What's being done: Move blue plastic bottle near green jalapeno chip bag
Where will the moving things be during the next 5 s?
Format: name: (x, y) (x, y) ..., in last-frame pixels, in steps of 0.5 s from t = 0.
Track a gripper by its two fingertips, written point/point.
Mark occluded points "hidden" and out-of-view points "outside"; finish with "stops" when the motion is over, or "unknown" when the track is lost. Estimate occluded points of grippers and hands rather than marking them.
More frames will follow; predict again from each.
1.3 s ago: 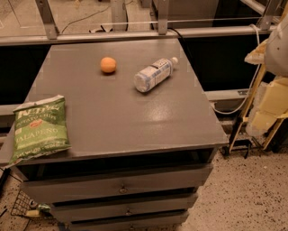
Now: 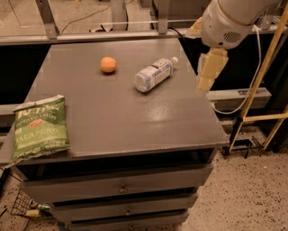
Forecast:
clear plastic bottle with blue and white label: (155, 75) (155, 75) (155, 75) (155, 75) (155, 75) (155, 75) (155, 75) (154, 72) (150, 61) (139, 60) (133, 61)
robot gripper: (201, 93)/(181, 53) (190, 88)/(169, 53) (184, 83)/(166, 52) (179, 82)/(164, 53) (172, 83)/(159, 58) (166, 85)/(155, 63) (160, 89)/(153, 70) (158, 82)/(154, 69) (153, 72)/(151, 59) (144, 71)/(141, 58) (139, 72)/(135, 59)

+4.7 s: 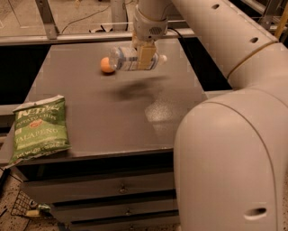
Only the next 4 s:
clear plastic bottle with blue and white label: (136, 59) (127, 62) (113, 78) (103, 96) (100, 102) (97, 108) stops
robot gripper: (141, 70)/(138, 58) (135, 72)/(129, 59) (124, 86)/(114, 74) (116, 102)/(104, 90) (113, 108)/(100, 96) (111, 114)/(96, 102) (110, 116)/(95, 104) (120, 118)/(87, 96) (134, 113)/(85, 86)

